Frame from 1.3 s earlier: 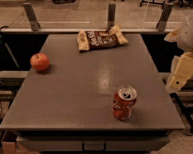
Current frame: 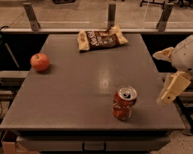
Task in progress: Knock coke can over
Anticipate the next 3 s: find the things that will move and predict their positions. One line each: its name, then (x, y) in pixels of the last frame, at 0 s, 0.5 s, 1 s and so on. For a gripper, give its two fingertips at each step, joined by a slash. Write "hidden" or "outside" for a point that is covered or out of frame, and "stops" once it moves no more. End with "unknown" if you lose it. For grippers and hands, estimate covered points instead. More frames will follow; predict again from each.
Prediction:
red coke can: (124, 103) (124, 103) (119, 100) (110, 96) (96, 90) (87, 86) (87, 86)
robot gripper: (153, 56)/(160, 103) (139, 67)/(147, 114) (123, 69)/(130, 115) (108, 64)/(112, 106) (98, 51)/(97, 89) (100, 39)/(94, 74) (125, 29)/(116, 66)

